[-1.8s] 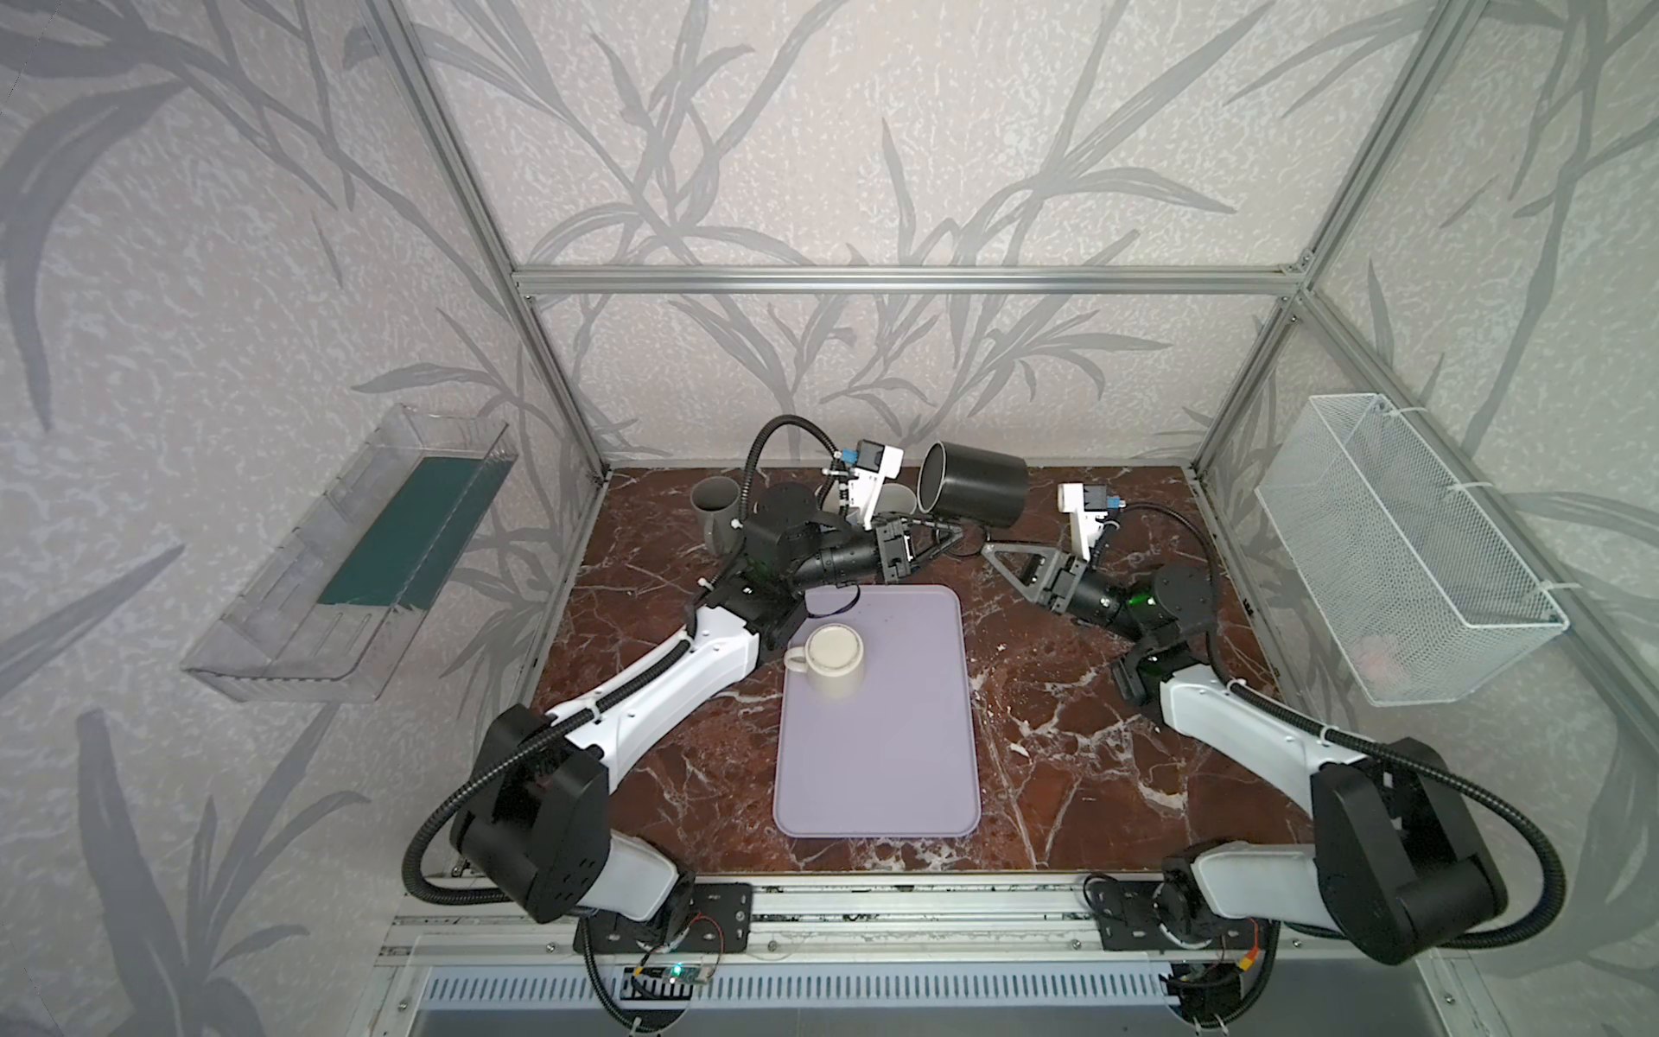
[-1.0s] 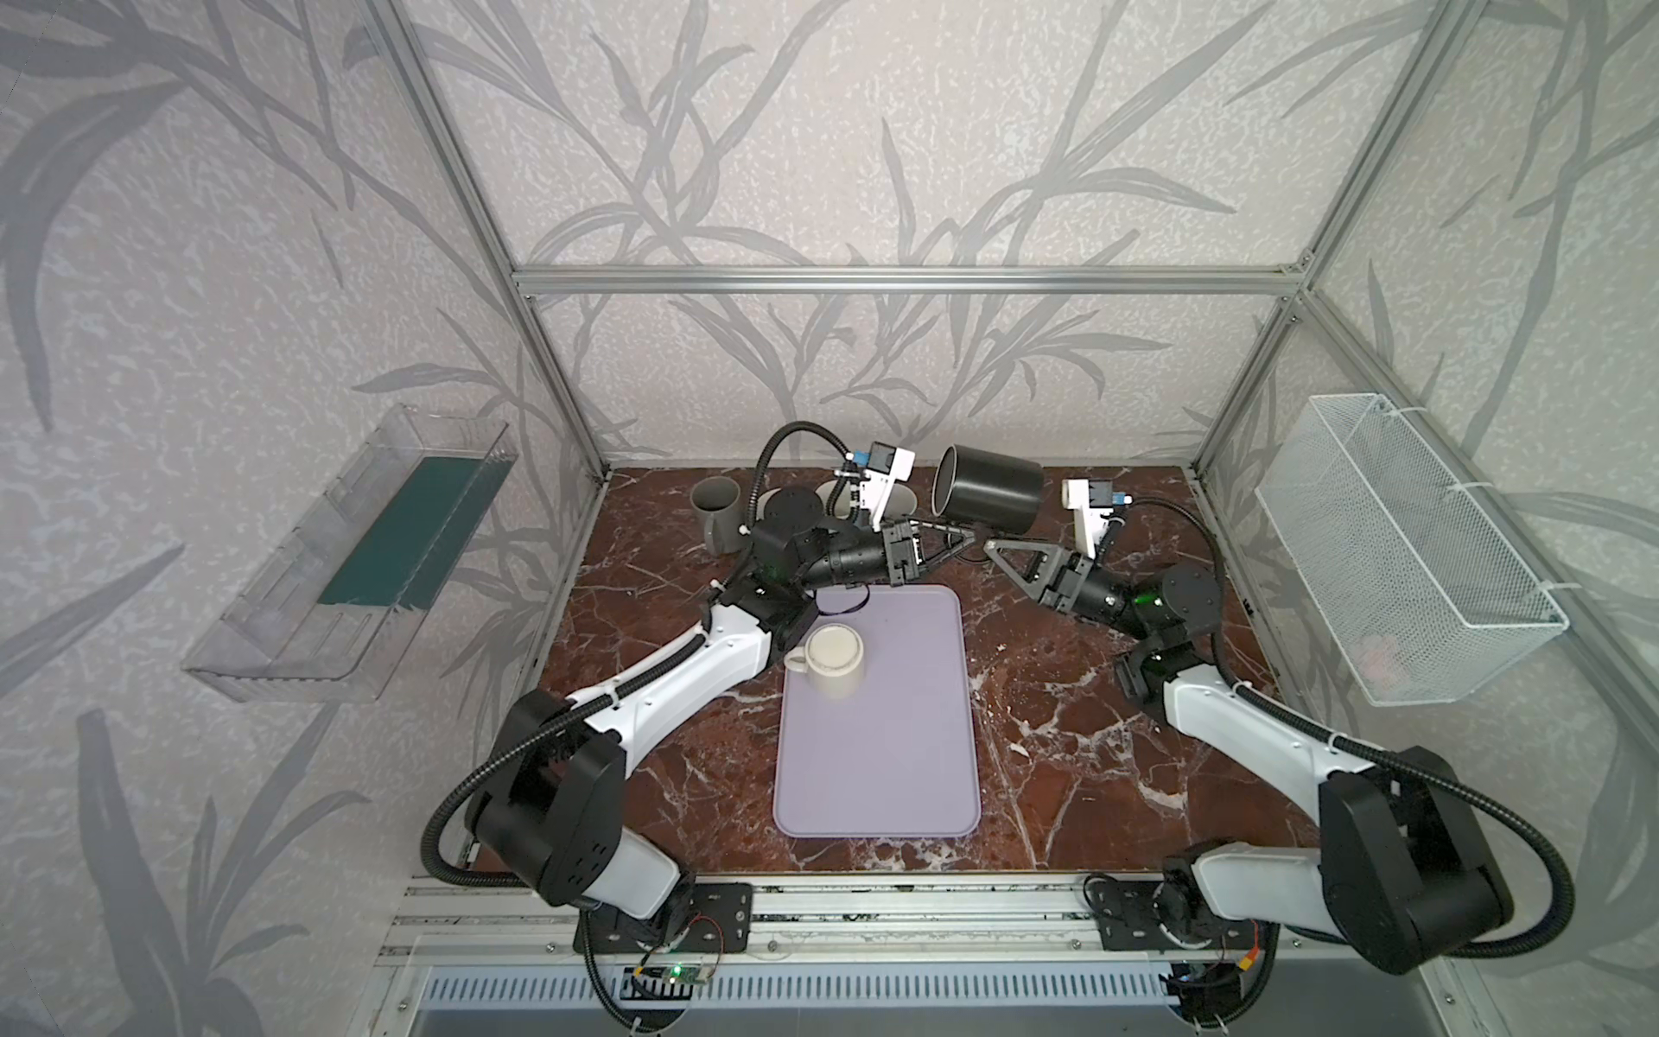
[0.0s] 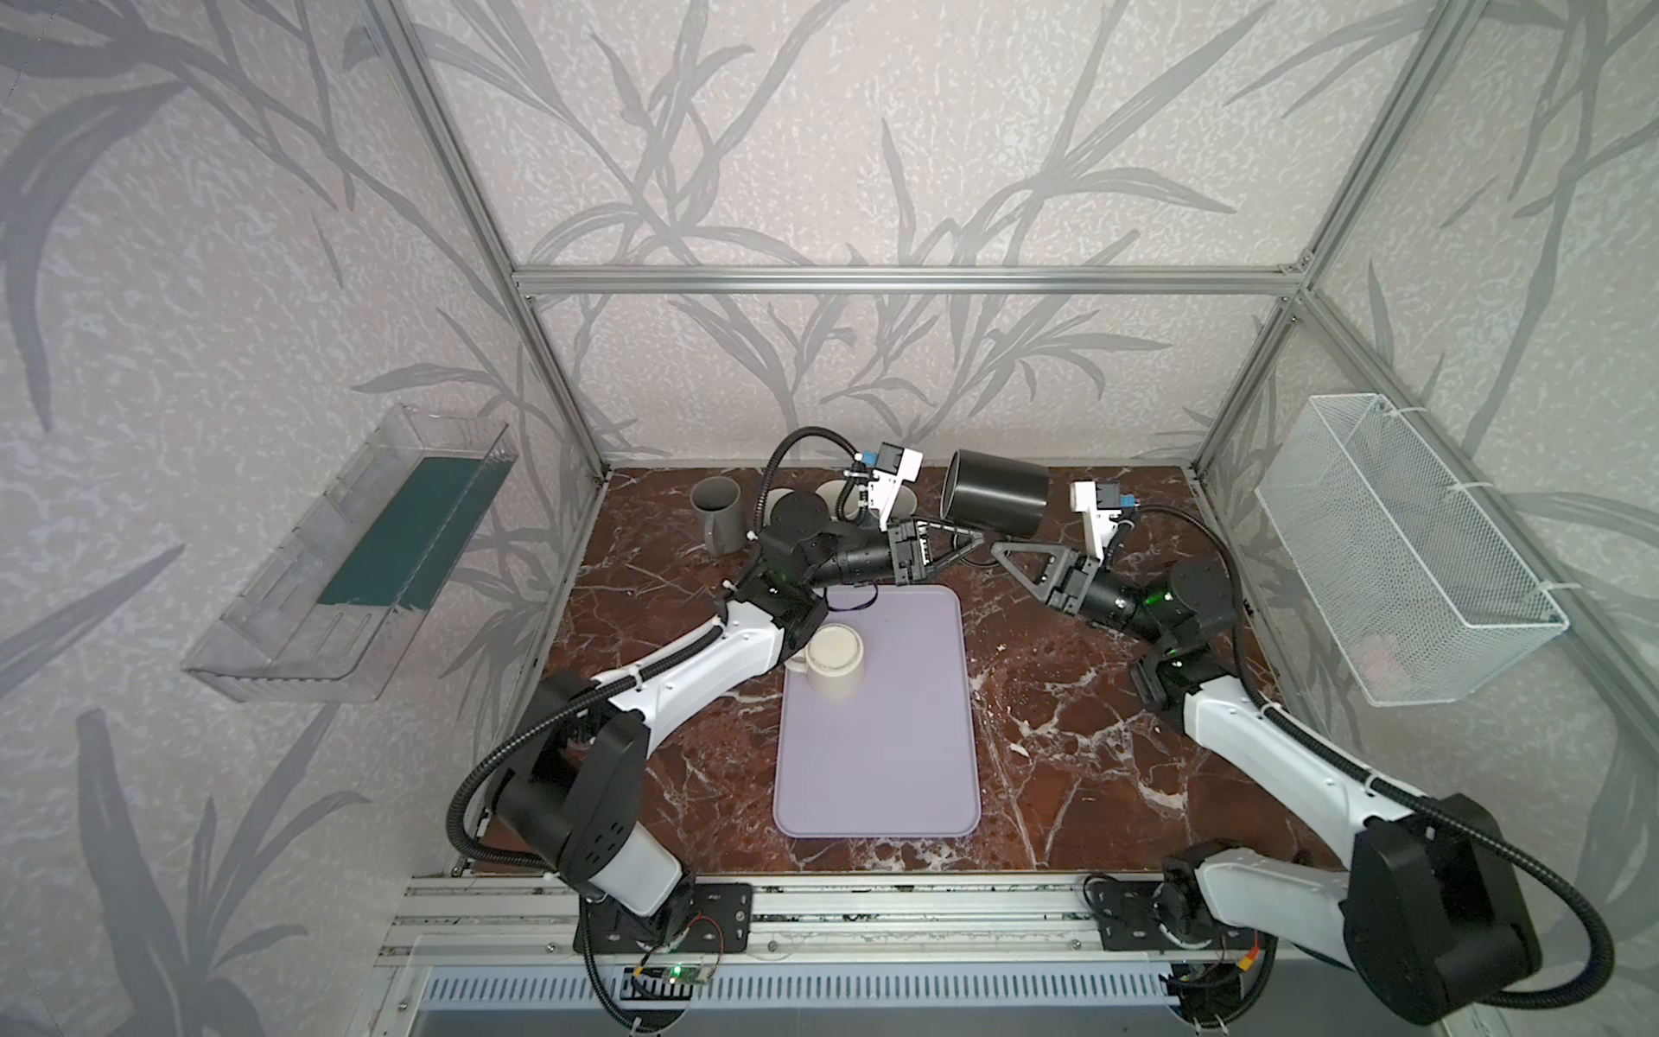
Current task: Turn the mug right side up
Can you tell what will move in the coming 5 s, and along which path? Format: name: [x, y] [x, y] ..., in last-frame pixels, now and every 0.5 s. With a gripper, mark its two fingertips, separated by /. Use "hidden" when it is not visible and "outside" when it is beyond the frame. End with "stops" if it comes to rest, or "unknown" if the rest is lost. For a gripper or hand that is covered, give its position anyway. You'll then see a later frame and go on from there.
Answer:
black mug: [995, 495] [993, 506] [983, 519] [973, 532] [955, 555] [937, 579] [934, 591] [936, 581] [940, 571] [950, 556] [955, 546]
robot's left gripper: [980, 534]/[983, 537] [976, 546]/[982, 548] [959, 560]/[966, 563] [940, 557]/[948, 561] [932, 564]/[941, 568] [928, 570]/[938, 573] [918, 580]/[929, 584] [910, 586]/[922, 590] [900, 585]/[913, 589] [885, 582]/[899, 587] [873, 581]/[887, 586]
robot's right gripper: [992, 546]/[991, 545] [990, 553]/[991, 554] [987, 564]/[988, 565] [985, 569]/[987, 571] [971, 591]/[973, 593] [952, 608]/[954, 611] [951, 619]/[955, 621] [947, 609]/[953, 609] [947, 599]/[953, 599] [958, 577]/[965, 577] [961, 566]/[969, 566]

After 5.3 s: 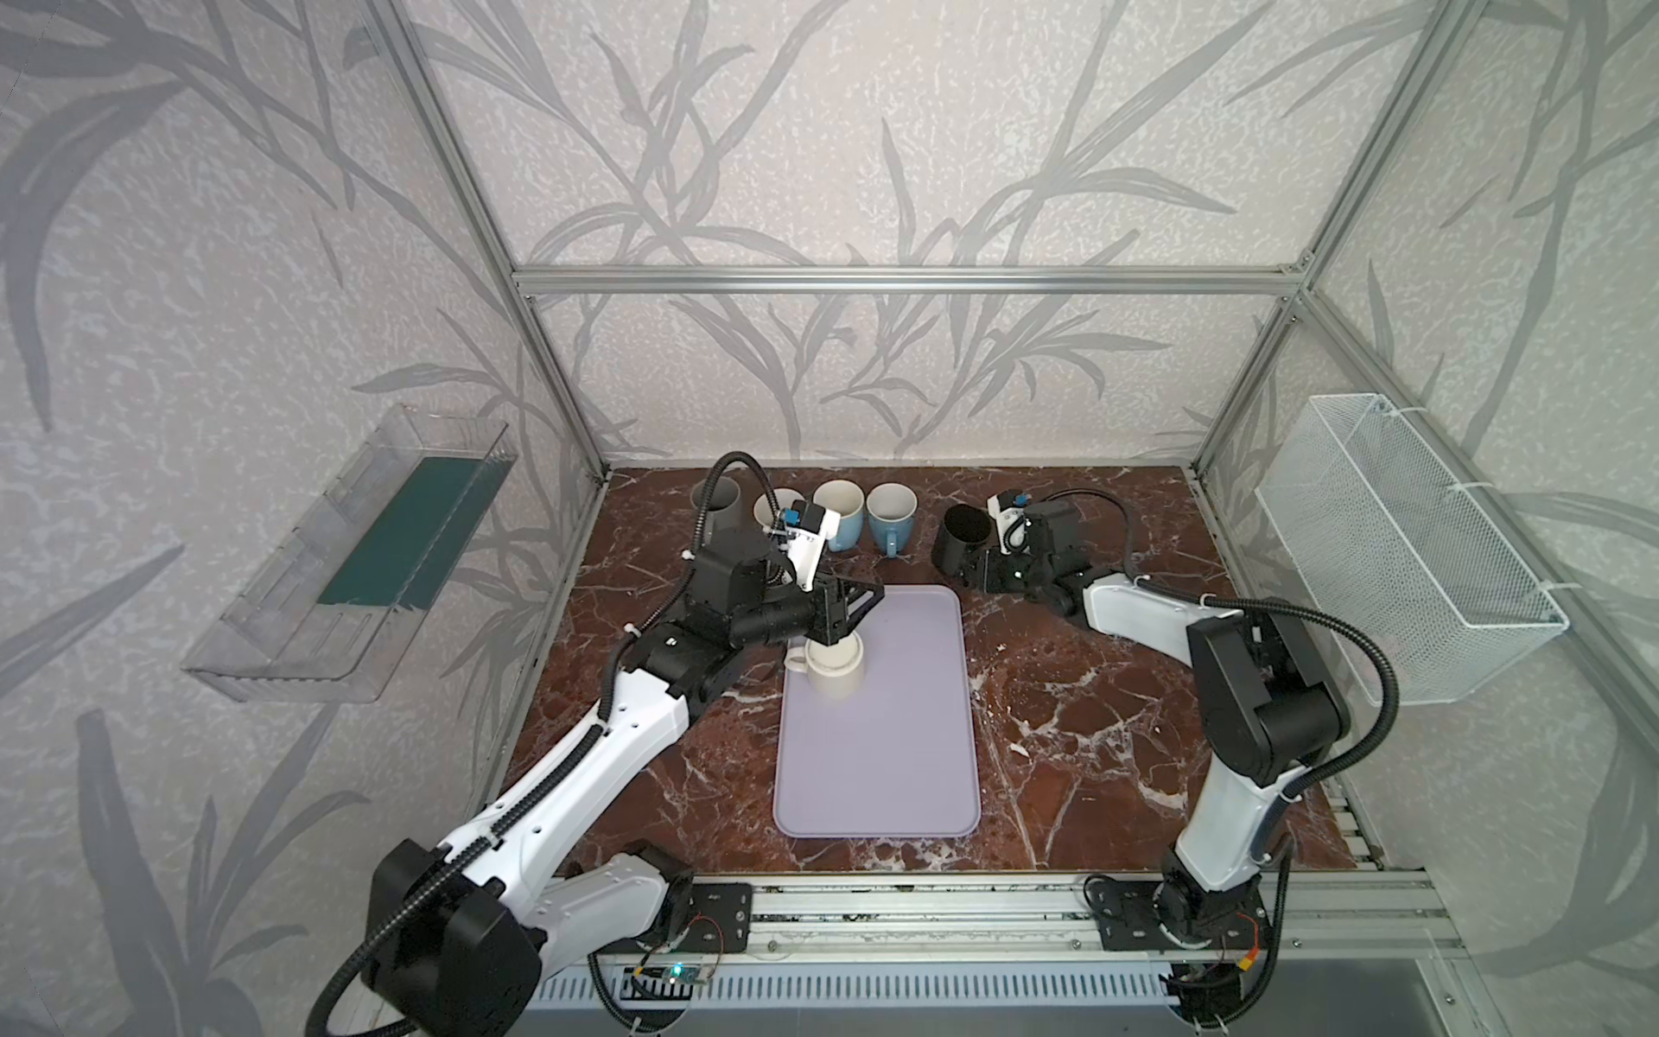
robot's left gripper: [866, 586]/[881, 591] [862, 585]/[877, 589] [857, 584]/[872, 588] [854, 585]/[869, 589] [847, 587]/[864, 591] [797, 601]/[825, 608] [770, 622]/[798, 628] [777, 652]/[799, 656] [811, 669]/[832, 675] [808, 649]/[828, 659] [809, 631]/[825, 643]
robot's right gripper: [964, 560]/[972, 560] [963, 541]/[972, 541] [959, 543]/[968, 543] [958, 541]/[967, 541] [950, 534]/[966, 534] [945, 529]/[966, 529] [971, 543]/[995, 543] [1008, 539]/[1035, 538] [1012, 544]/[1039, 543] stops

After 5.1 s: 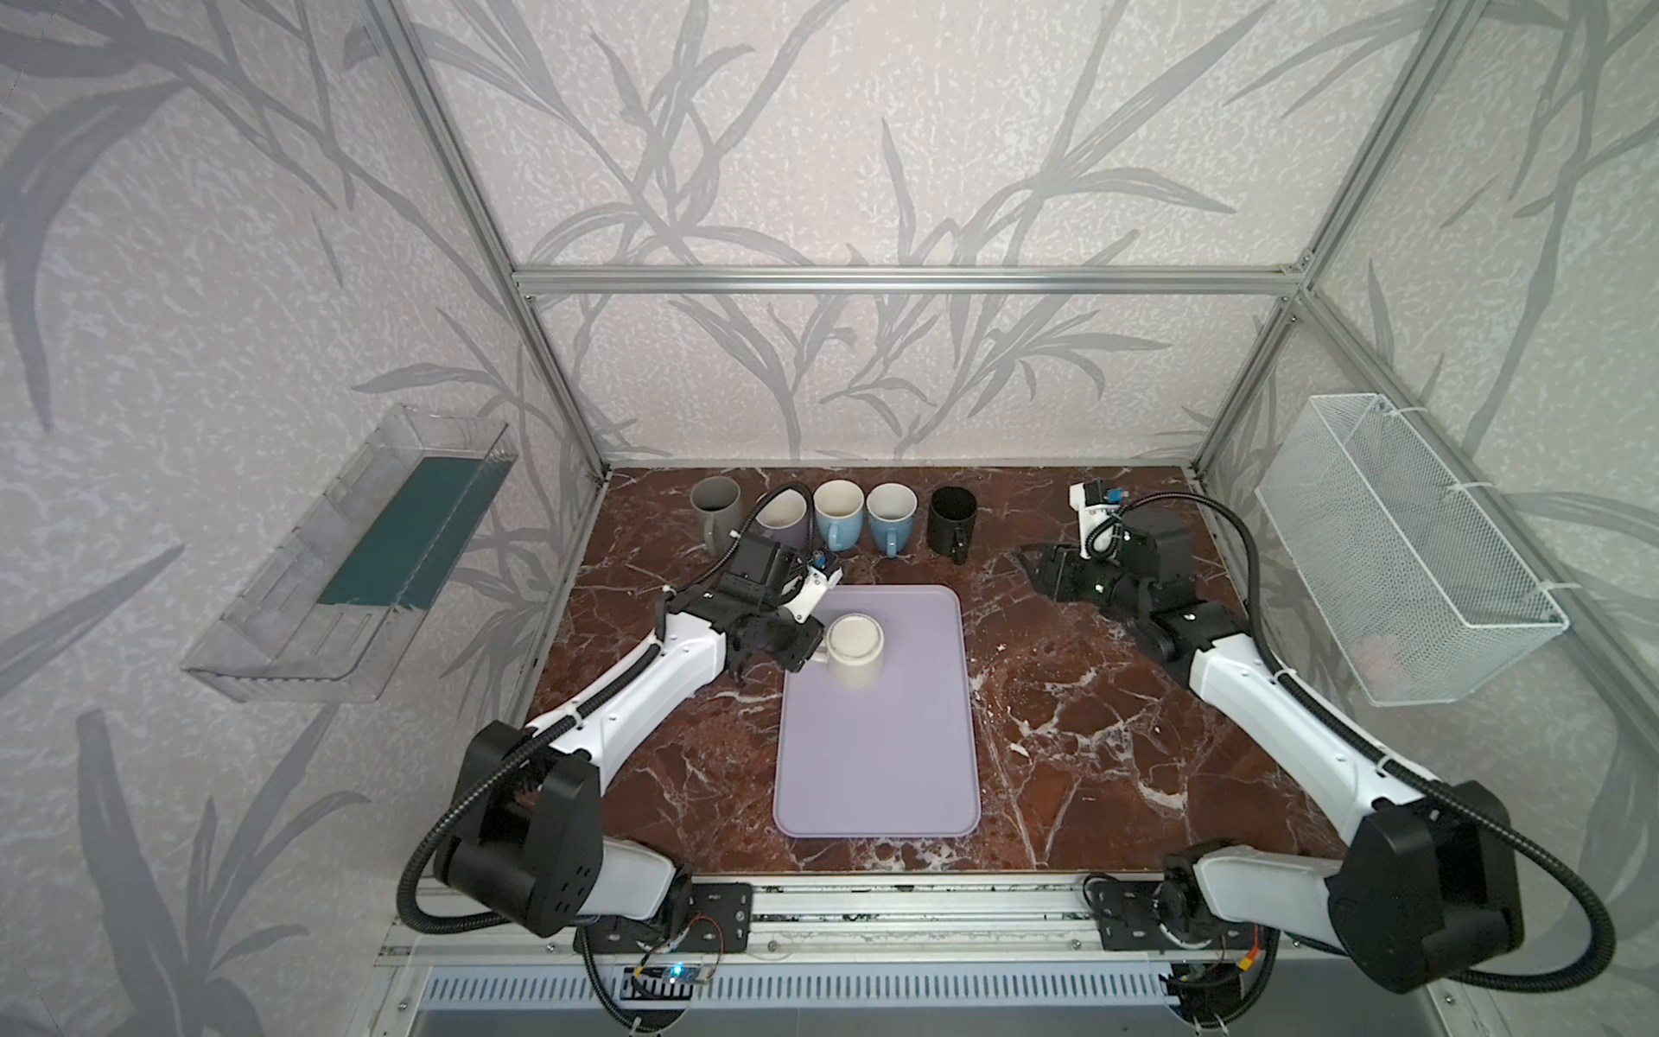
white mug with red interior: [853, 651] [853, 651] [855, 651] [864, 647] [875, 647] [887, 648] [885, 644] [883, 637] [881, 620] [891, 609] [899, 583]
robot's left gripper: [805, 629]/[822, 642] [806, 643]/[821, 656] [808, 638]/[821, 651] [820, 640]/[832, 651] [845, 652]/[855, 664] [855, 660]/[863, 670] [856, 658]/[861, 663] [857, 656]/[862, 661] [863, 644]/[869, 648] [872, 639]/[879, 641] [887, 609]/[894, 610]
robot's right gripper: [1018, 550]/[1048, 550] [1024, 549]/[1056, 549] [1029, 552]/[1061, 552] [1034, 554]/[1067, 554] [1036, 554]/[1069, 555] [1040, 556]/[1074, 556] [1041, 562]/[1074, 563] [1035, 575]/[1066, 576] [1002, 602]/[1029, 602] [962, 639]/[981, 643] [943, 622]/[952, 629]

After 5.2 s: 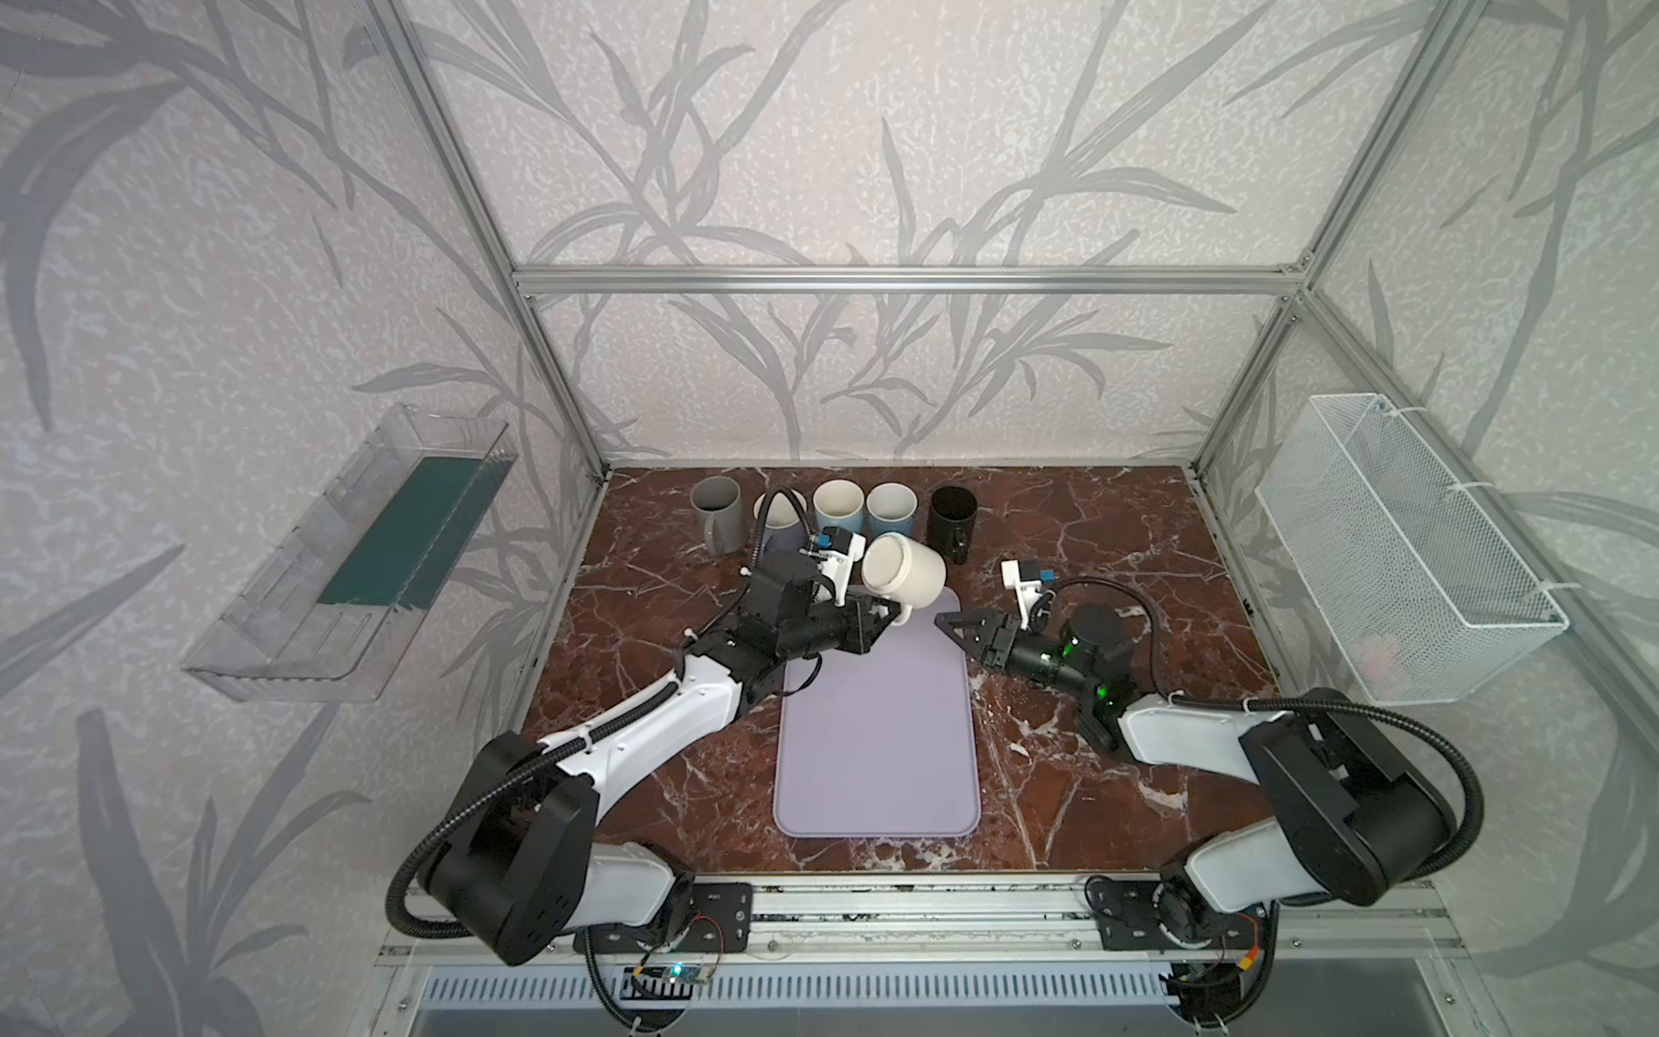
white mug with red interior: [902, 573] [912, 568] [914, 563] [916, 558] [918, 554] stops
robot's left gripper: [892, 607]/[898, 607] [902, 602]/[907, 603] [900, 601]/[905, 601] [905, 597]/[909, 597] [912, 593]/[915, 593] [912, 585]/[914, 585] stops
robot's right gripper: [936, 619]/[943, 627] [921, 620]/[924, 628] [918, 609]/[920, 616] [917, 601]/[917, 605] [918, 595]/[917, 598] [922, 590]/[921, 592] stops

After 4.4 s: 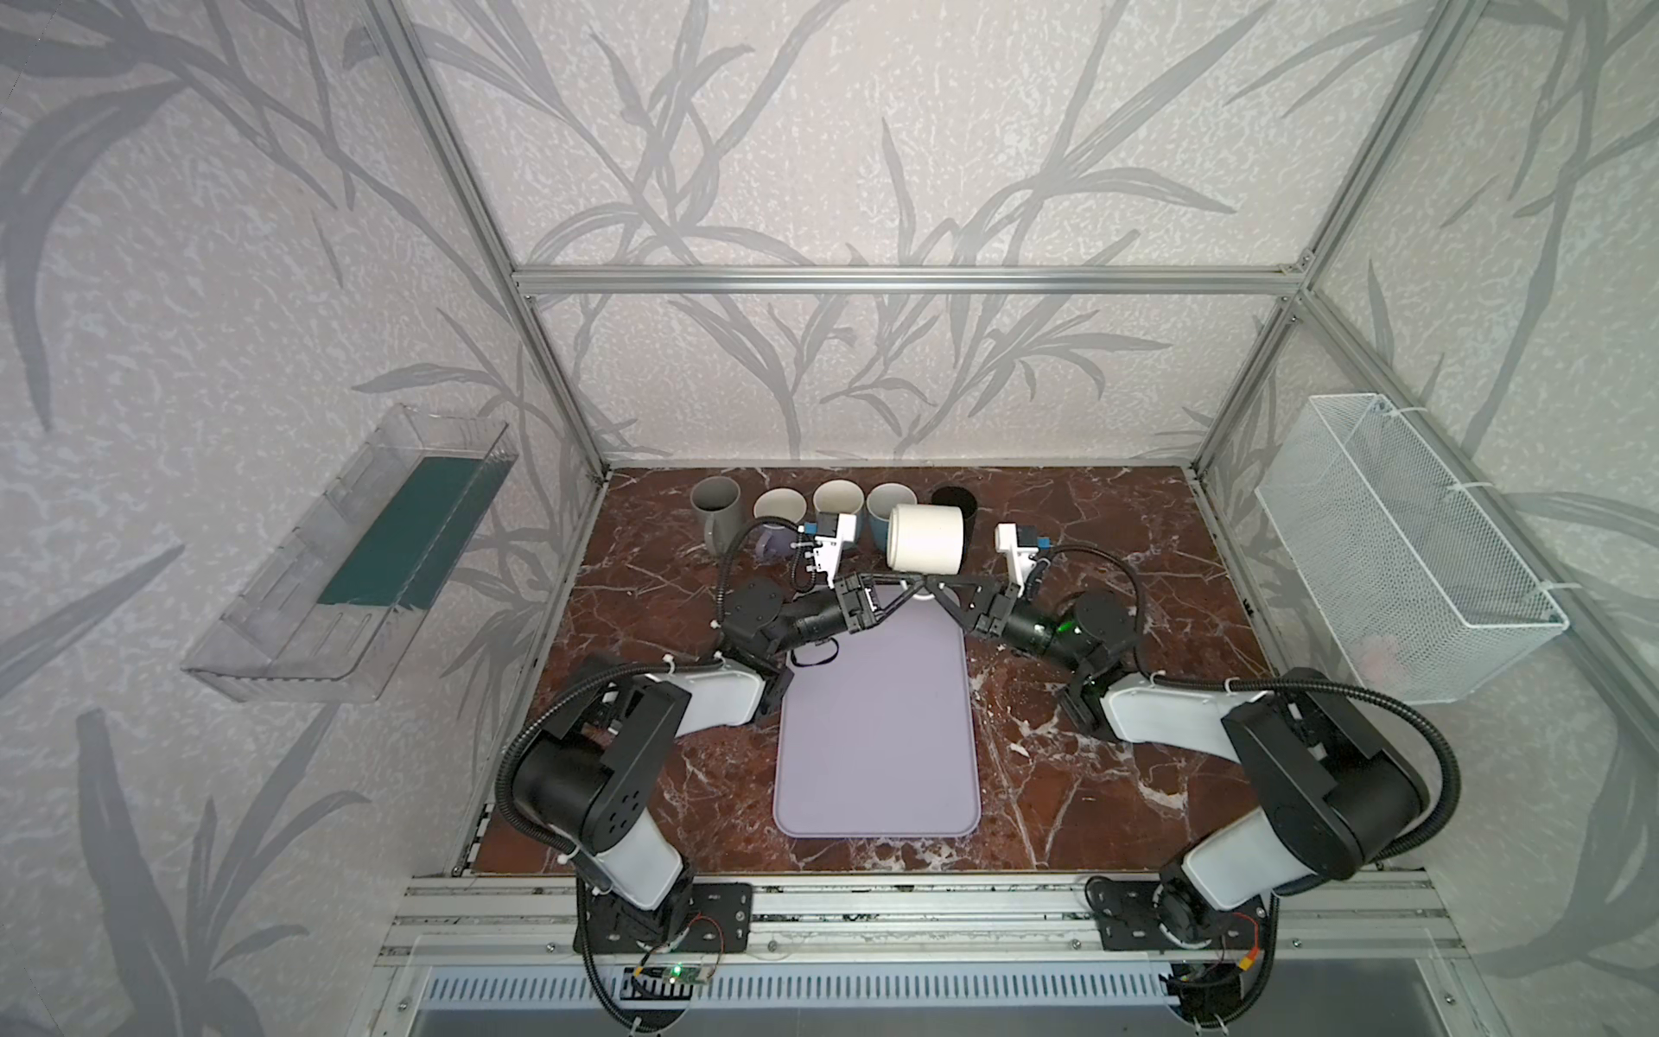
white mug with red interior: [925, 539] [921, 542] [918, 552] [907, 577] [900, 609] [900, 624] [906, 618] [919, 625] [940, 619] [970, 610] [1006, 587]
robot's left gripper: [921, 580]/[923, 580] [919, 581]/[922, 580] [901, 589]/[904, 586] [873, 604]/[879, 598] [850, 602]/[863, 598] [843, 617]/[859, 612] stops
robot's right gripper: [926, 580]/[925, 582] [925, 581]/[924, 583] [924, 588]/[924, 591] [918, 609]/[918, 611] [911, 637]/[912, 640] [909, 656]/[911, 660] [916, 643]/[920, 644] [929, 654]/[936, 654] [948, 649]/[956, 647] [977, 638]/[985, 636] [1011, 617]/[1020, 616]

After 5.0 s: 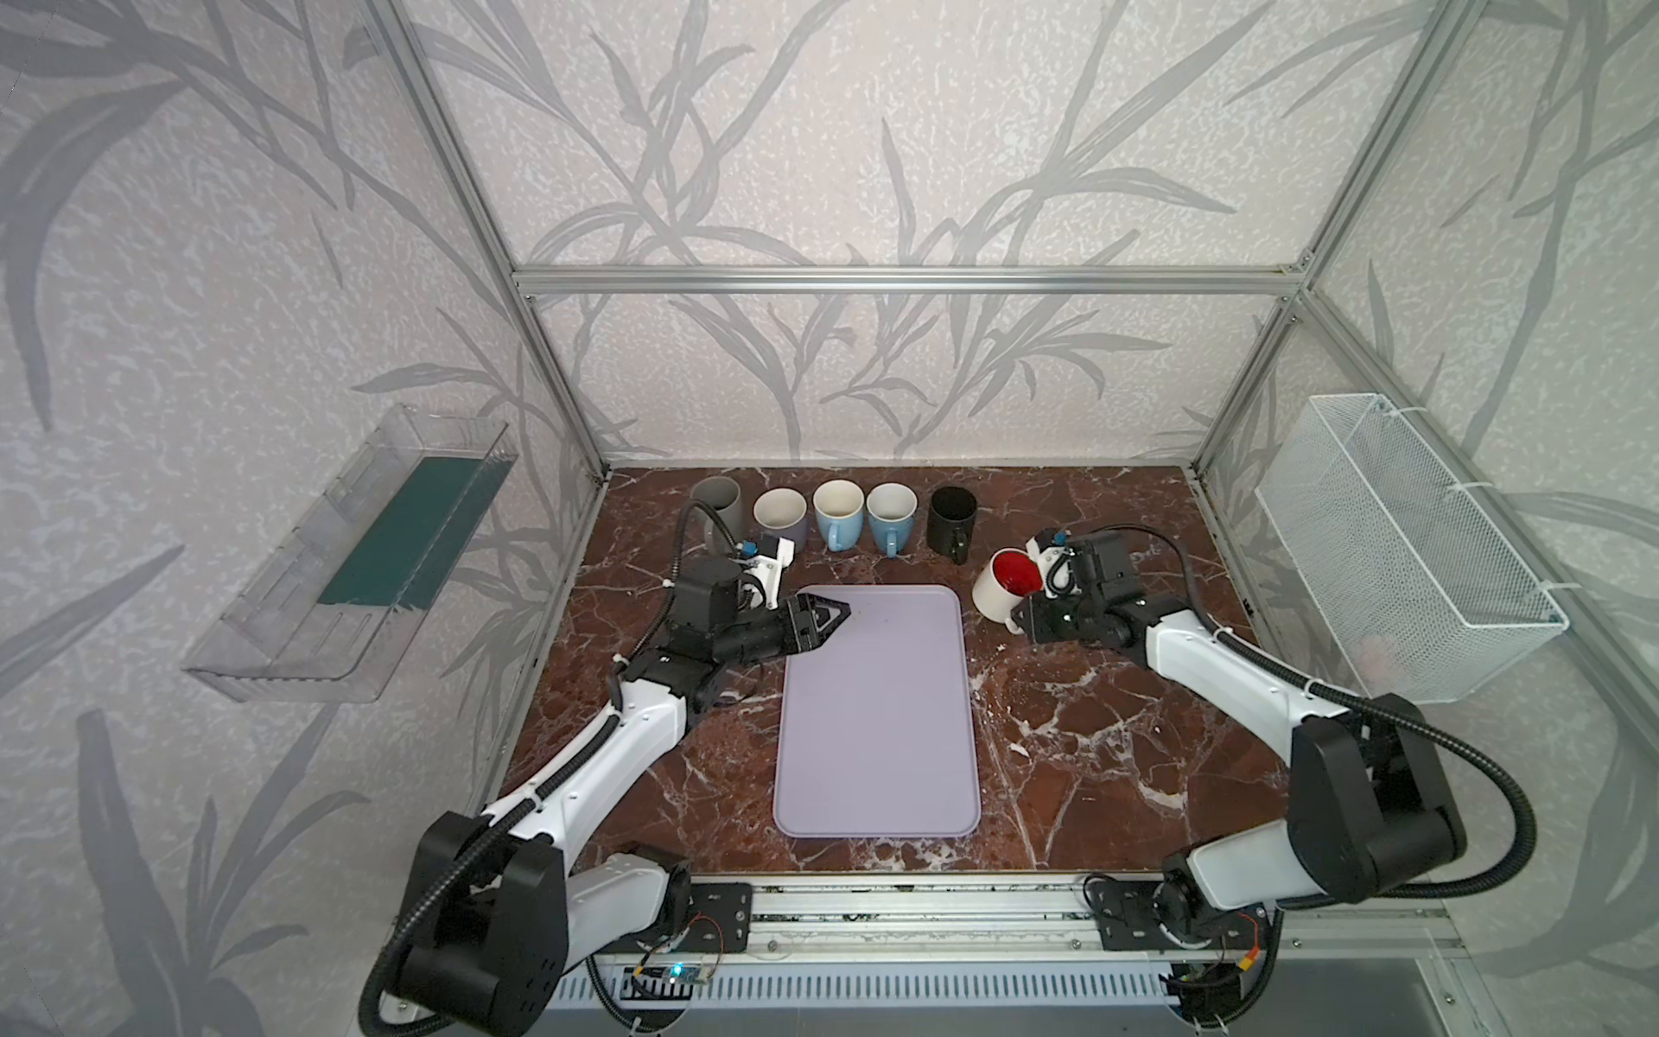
white mug with red interior: [1008, 586] [1013, 578] [1008, 560] [1009, 550] [1010, 539] [1011, 534] stops
robot's left gripper: [831, 614]/[849, 610] [821, 608]/[845, 608] [809, 614]/[836, 616] [806, 618]/[834, 621] [805, 623]/[833, 626] [805, 623]/[833, 627] [805, 624]/[832, 627] [804, 625]/[832, 628] [802, 626]/[832, 630] [798, 623]/[831, 628] [782, 600]/[824, 607]
robot's right gripper: [1012, 615]/[1021, 614] [1018, 605]/[1027, 604] [1015, 585]/[1024, 584] [1017, 577]/[1026, 576] [1019, 565]/[1029, 564] [1017, 556]/[1027, 554] [1018, 555]/[1027, 553] [1016, 546]/[1025, 544] [1014, 544]/[1027, 542] [1010, 543]/[1031, 540] [1021, 518]/[1054, 514]

